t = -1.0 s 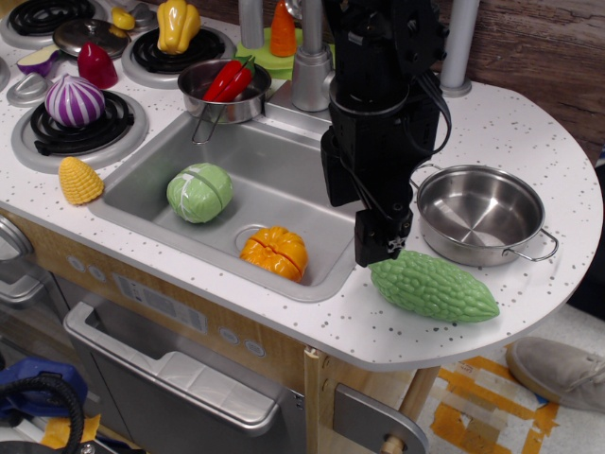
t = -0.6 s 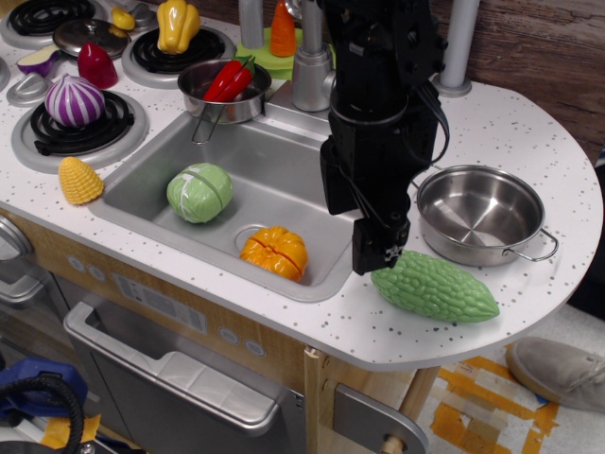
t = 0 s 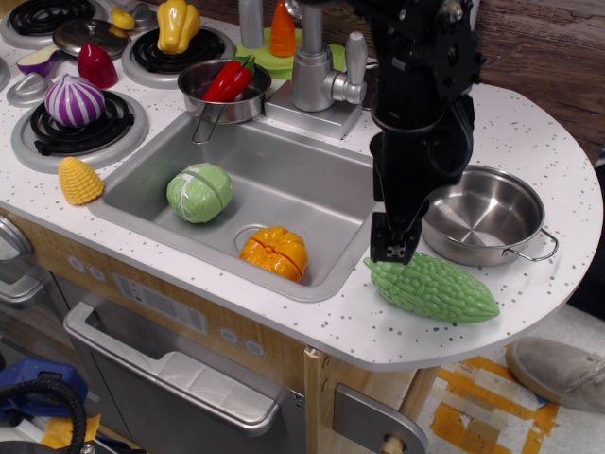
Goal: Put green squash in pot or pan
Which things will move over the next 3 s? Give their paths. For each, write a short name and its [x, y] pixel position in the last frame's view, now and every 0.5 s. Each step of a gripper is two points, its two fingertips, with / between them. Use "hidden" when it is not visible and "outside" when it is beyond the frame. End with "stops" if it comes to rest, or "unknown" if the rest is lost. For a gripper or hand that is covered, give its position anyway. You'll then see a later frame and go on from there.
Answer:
bumpy green squash: [433, 287] [433, 287] [433, 286] [437, 268] [442, 236] [440, 187] [441, 182]
black robot gripper: [390, 259]/[388, 198] [407, 292]/[416, 232] [409, 313]/[425, 256] [412, 303]/[427, 254] [419, 271]/[432, 229] [419, 215]/[433, 173] [425, 201]/[441, 156]

